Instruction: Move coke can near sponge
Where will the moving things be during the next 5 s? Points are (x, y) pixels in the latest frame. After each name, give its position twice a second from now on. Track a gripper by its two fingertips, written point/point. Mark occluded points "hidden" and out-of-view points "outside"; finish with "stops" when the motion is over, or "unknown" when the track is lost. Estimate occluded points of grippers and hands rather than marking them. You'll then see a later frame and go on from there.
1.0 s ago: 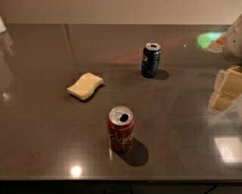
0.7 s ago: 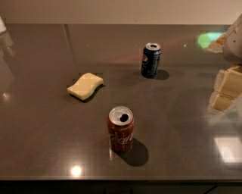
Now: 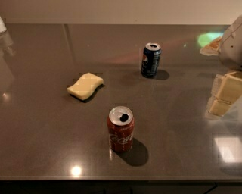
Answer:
red Coca-Cola can: (121, 130) (121, 130) (121, 130) (121, 130) (121, 130) (121, 130) (121, 130) (121, 129) (122, 128) (119, 119) (112, 92)
robot gripper with cream fingers: (211, 117)/(201, 52) (197, 132)/(181, 65) (179, 145)/(161, 78) (161, 151)/(144, 83) (147, 156)/(131, 87) (137, 162)/(122, 92) (130, 167)/(115, 95) (123, 158)/(111, 101) (115, 139)/(110, 110) (112, 129)/(108, 101) (104, 100)/(102, 74)

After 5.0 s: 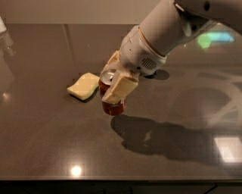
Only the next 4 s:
red Coca-Cola can: (112, 92) (111, 81) (113, 77) (115, 77) (112, 78) (109, 80) (106, 81) (105, 82) (104, 82)
robot gripper with cream fingers: (104, 100)/(102, 74) (104, 87)/(102, 63) (107, 82)/(106, 60) (109, 81)/(109, 60) (105, 81)/(106, 61) (101, 82)/(102, 63) (99, 84)/(99, 65) (98, 87)/(98, 64) (98, 92)/(98, 60)

